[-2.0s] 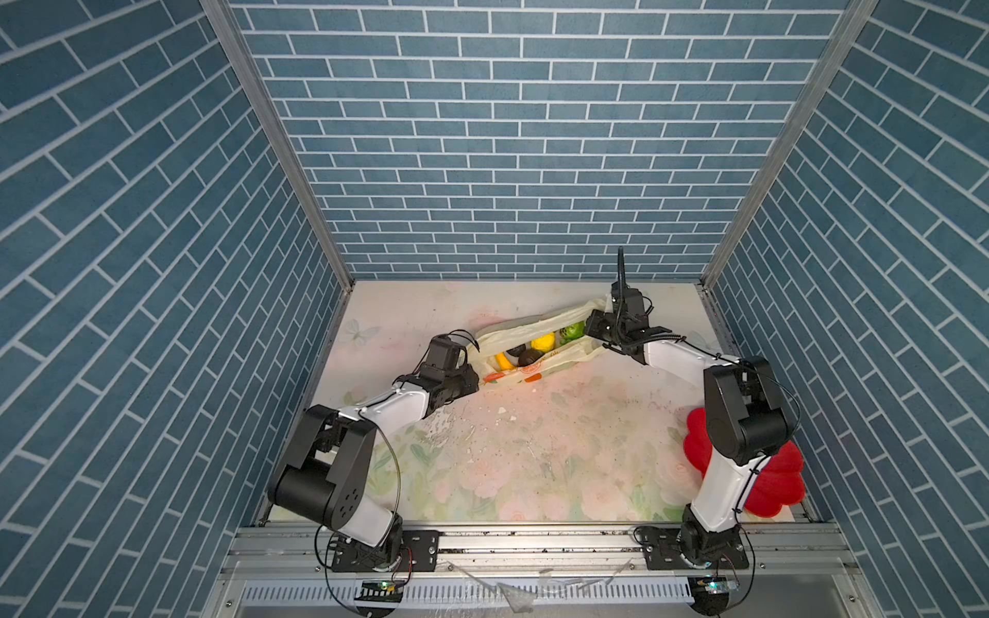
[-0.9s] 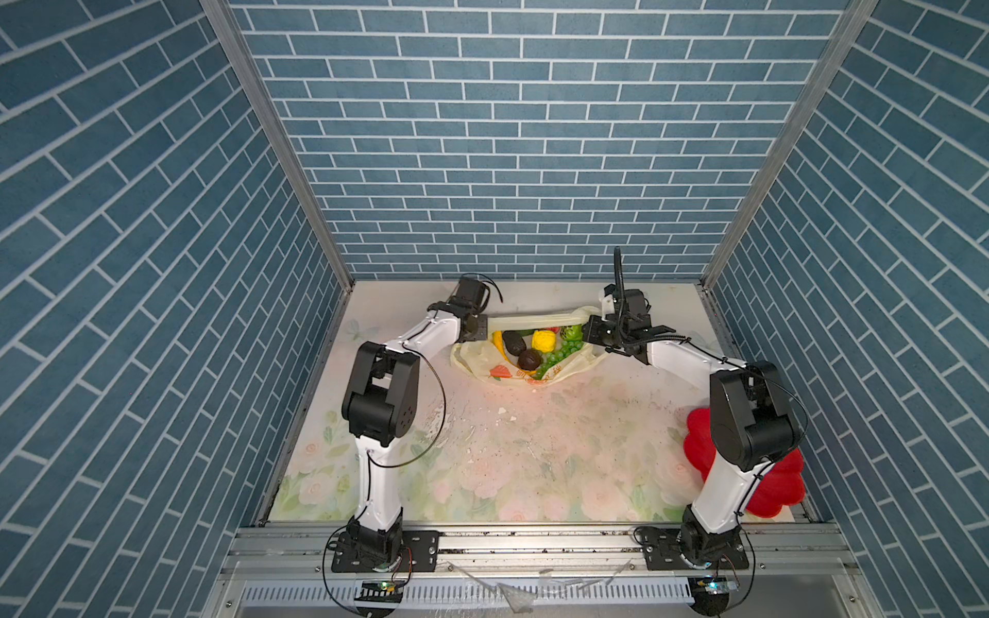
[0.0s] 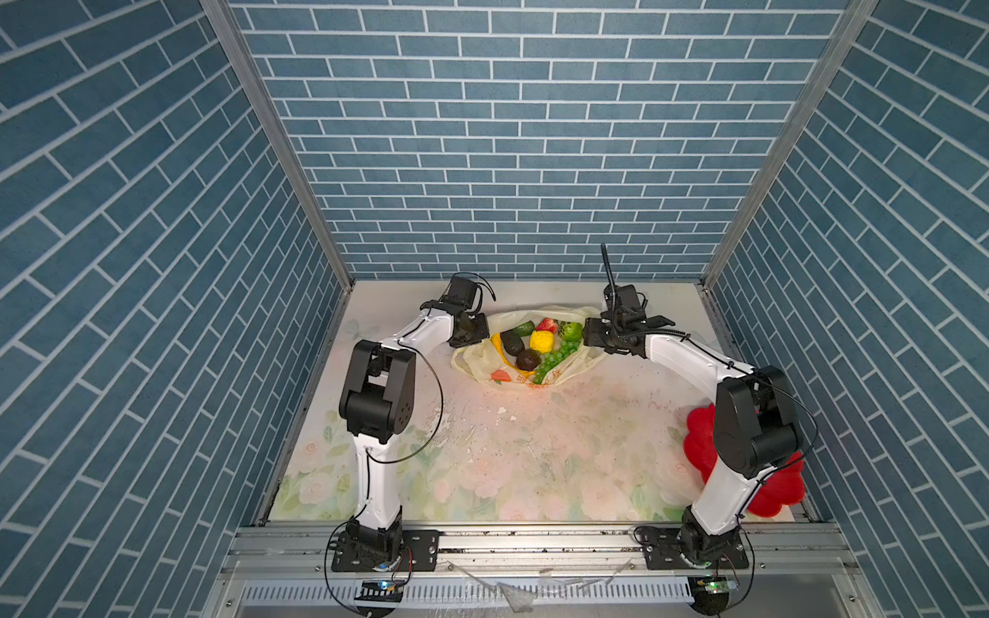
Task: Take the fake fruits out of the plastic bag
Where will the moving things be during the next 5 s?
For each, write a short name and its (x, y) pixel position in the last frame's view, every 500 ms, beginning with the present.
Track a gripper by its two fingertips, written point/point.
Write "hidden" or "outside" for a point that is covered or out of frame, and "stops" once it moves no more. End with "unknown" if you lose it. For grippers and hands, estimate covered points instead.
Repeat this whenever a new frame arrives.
pale yellow plastic bag: (529, 346) (533, 338) (535, 339) (537, 340) (531, 337) (521, 337) (517, 349) (507, 340) stops
bumpy round green fruit: (570, 332) (575, 332) (575, 330) (575, 329) (566, 327) (546, 325) (537, 329) (533, 326) (526, 323) stops
yellow lemon: (541, 341) (544, 340) (545, 339) (546, 339) (536, 336) (517, 337) (508, 340) (505, 336) (499, 333) stops
green grape bunch: (556, 358) (562, 351) (562, 351) (562, 352) (562, 352) hidden (530, 354) (523, 334) (519, 339) stops
small red fruit: (547, 326) (550, 326) (551, 325) (553, 324) (543, 322) (523, 322) (513, 324) (508, 321) (502, 318) stops
round dark brown fruit: (527, 360) (532, 354) (532, 354) (532, 355) (519, 349) (500, 349) (496, 359) (488, 351) stops
yellow banana: (502, 352) (507, 343) (510, 351) (513, 359) (497, 354) (483, 357) (490, 374) (468, 359) stops
dark avocado: (512, 341) (515, 337) (516, 337) (517, 337) (505, 338) (487, 343) (482, 350) (476, 346) stops
dark green cucumber: (524, 328) (524, 326) (526, 325) (529, 325) (519, 327) (500, 332) (493, 338) (489, 332) (483, 333) stops
robot's left gripper: (479, 336)/(480, 336) (480, 318)/(485, 316) (474, 335)/(506, 330) (483, 352)/(507, 349) (474, 361)/(474, 361) (454, 358)/(455, 358) (476, 371)/(477, 371) (462, 368)/(462, 368) (451, 363)/(452, 363) (456, 372)/(457, 372) (456, 370)/(456, 370)
robot's right gripper: (583, 333)/(605, 335) (600, 340)/(600, 340) (587, 337)/(588, 337) (584, 338)/(585, 338) (595, 328)/(595, 328) (563, 323)/(563, 323) (567, 337)/(568, 337) (568, 340)/(568, 340) (551, 330)/(552, 330) (573, 329)/(592, 329) (649, 384)/(674, 386)

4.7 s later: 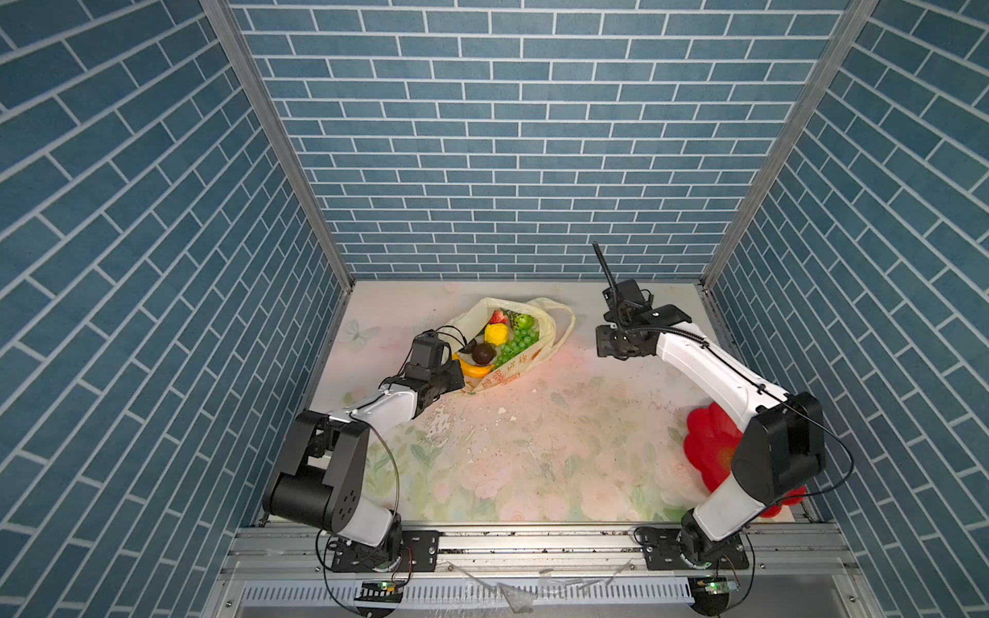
red flower-shaped bowl: (743, 457) (742, 455) (742, 454) (742, 454) (738, 457) (713, 456) (665, 443) (651, 438) stops
robot's right gripper: (600, 344)/(624, 344) (658, 398)/(684, 401) (676, 422)/(697, 427) (684, 424)/(695, 427) (685, 428)/(690, 429) (667, 431)/(670, 431) (611, 421)/(615, 420) (592, 415)/(612, 413) (660, 374)/(687, 383) (671, 385)/(696, 401) (657, 391)/(680, 410)

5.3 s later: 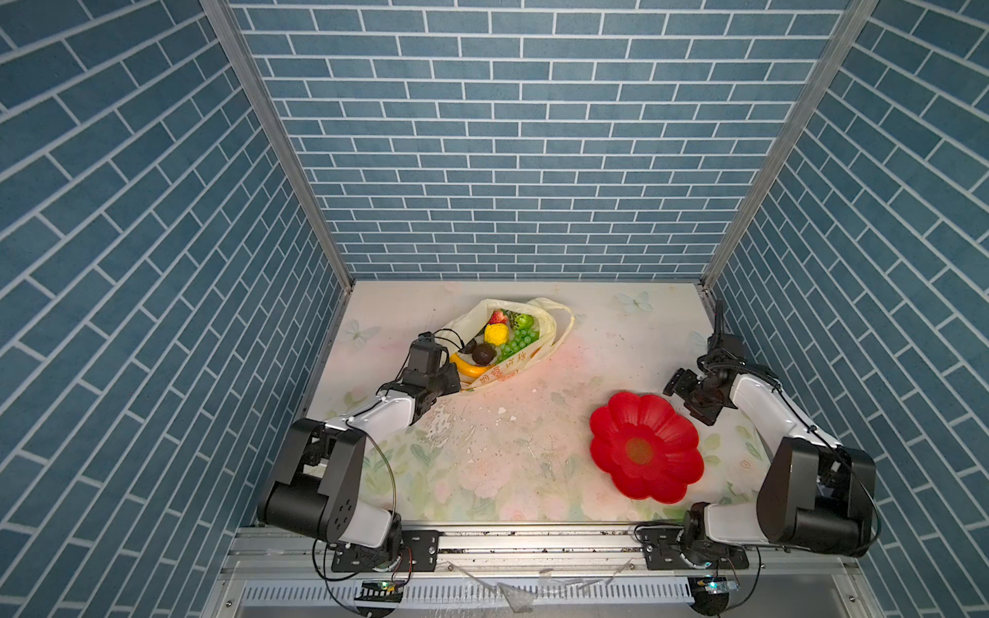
pale yellow plastic bag: (505, 343) (505, 343) (505, 343) (505, 343) (505, 343) (503, 344) (500, 350) (499, 363) (498, 370) stops
red flower-shaped bowl: (646, 447) (641, 444) (616, 435) (602, 431) stops
bumpy round green fruit: (524, 321) (524, 321) (524, 321) (524, 321) (523, 321) (522, 321) (518, 329) (517, 344) stops
yellow lemon: (496, 334) (496, 334) (496, 334) (496, 334) (496, 334) (495, 336) (491, 341) (491, 352) stops
green grape bunch: (518, 343) (518, 343) (518, 343) (518, 343) (518, 343) (518, 343) (515, 348) (516, 360) stops
round dark brown fruit: (484, 354) (484, 354) (484, 354) (484, 354) (484, 355) (484, 357) (480, 363) (478, 373) stops
yellow banana: (470, 366) (470, 366) (470, 366) (470, 367) (471, 369) (470, 371) (465, 377) (465, 389) stops
robot's left gripper: (451, 374)/(451, 374) (451, 374)/(452, 374) (452, 374)/(452, 374) (453, 374)/(454, 374) (454, 374)/(455, 374) (454, 378)/(454, 378) (452, 383)/(452, 383) (448, 412)/(460, 411) (430, 399)/(467, 397) (441, 367)/(479, 378) (440, 358)/(450, 359)
robot's right gripper: (666, 392)/(691, 413) (672, 410)/(695, 433) (646, 412)/(666, 430) (634, 410)/(657, 425) (603, 331)/(628, 338) (551, 320)/(571, 324) (541, 329)/(548, 330) (550, 348)/(550, 348) stops

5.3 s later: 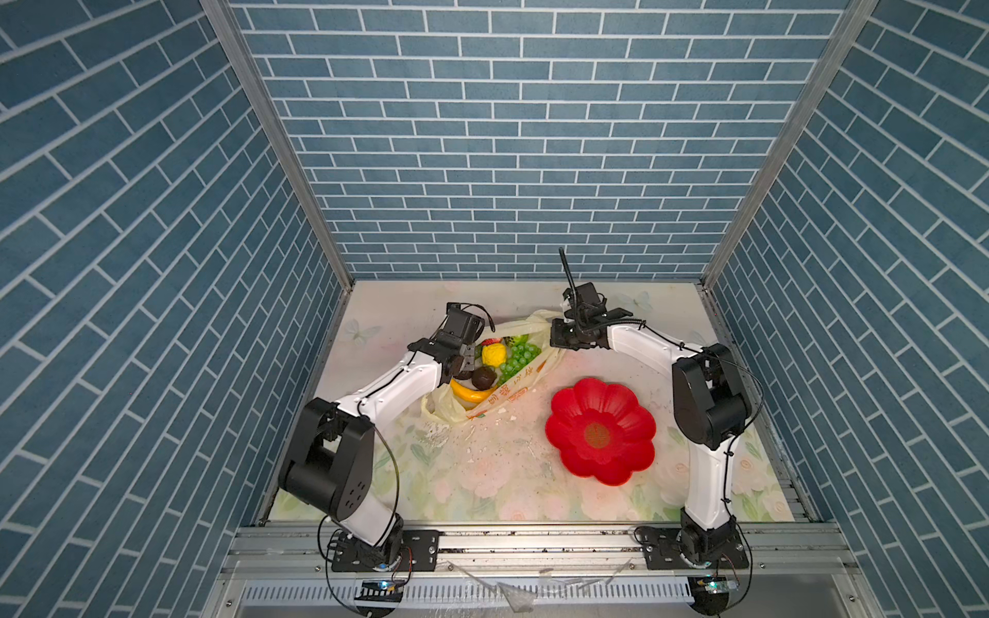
yellow banana: (470, 392) (476, 394) (477, 394) (479, 394) (484, 395) (489, 396) (493, 398) (493, 400) stops
robot's left gripper: (452, 351)/(453, 351) (461, 348)/(462, 348) (464, 348)/(465, 348) (470, 353)/(470, 353) (478, 357)/(478, 357) (478, 357)/(478, 357) (478, 357)/(478, 357) (477, 357)/(477, 357) stops
robot's right gripper: (552, 338)/(553, 339) (542, 328)/(556, 329) (508, 337)/(524, 338) (515, 325)/(531, 333) (508, 314)/(526, 326) (502, 316)/(523, 330) (498, 319)/(519, 331) (500, 322)/(518, 332) (499, 328)/(519, 336) (498, 329)/(519, 333) (517, 333)/(541, 332)

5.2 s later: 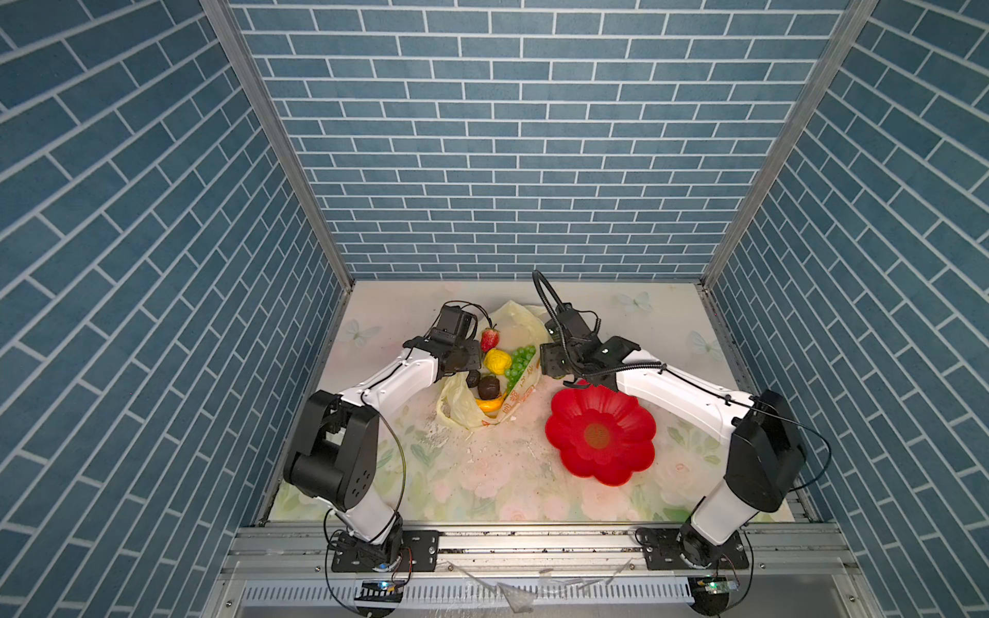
robot's right gripper: (542, 355)/(568, 353) (573, 397)/(599, 390) (593, 408)/(618, 400) (598, 410)/(622, 403) (596, 418)/(623, 408) (588, 418)/(615, 407) (580, 410)/(610, 399) (532, 366)/(558, 362) (495, 344)/(517, 338) (488, 354)/(508, 346) (485, 363)/(504, 354)

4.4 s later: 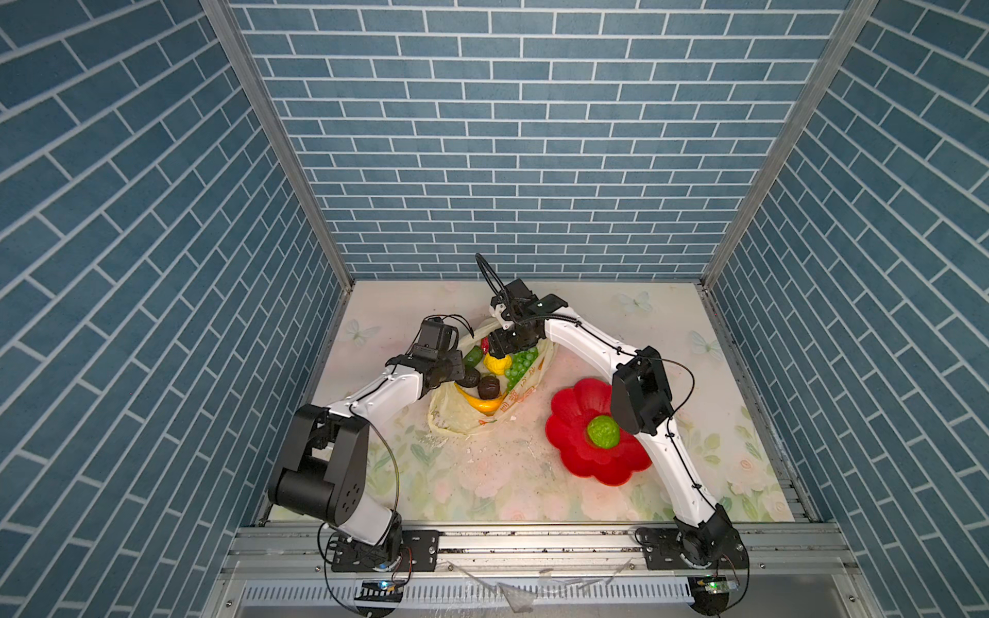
yellow lemon: (498, 362) (499, 365) (502, 369) (505, 370) (507, 371) hidden hidden hidden (547, 385) (569, 417) (587, 442)
robot's right gripper: (490, 353)/(510, 346) (485, 361)/(504, 352) (486, 368)/(506, 358) (489, 371)/(513, 361) (493, 375)/(519, 363) (492, 374)/(514, 363) (494, 376)/(517, 365) (497, 374)/(515, 366) (515, 370)/(534, 361) (560, 420)/(578, 409) (577, 447)/(595, 435)

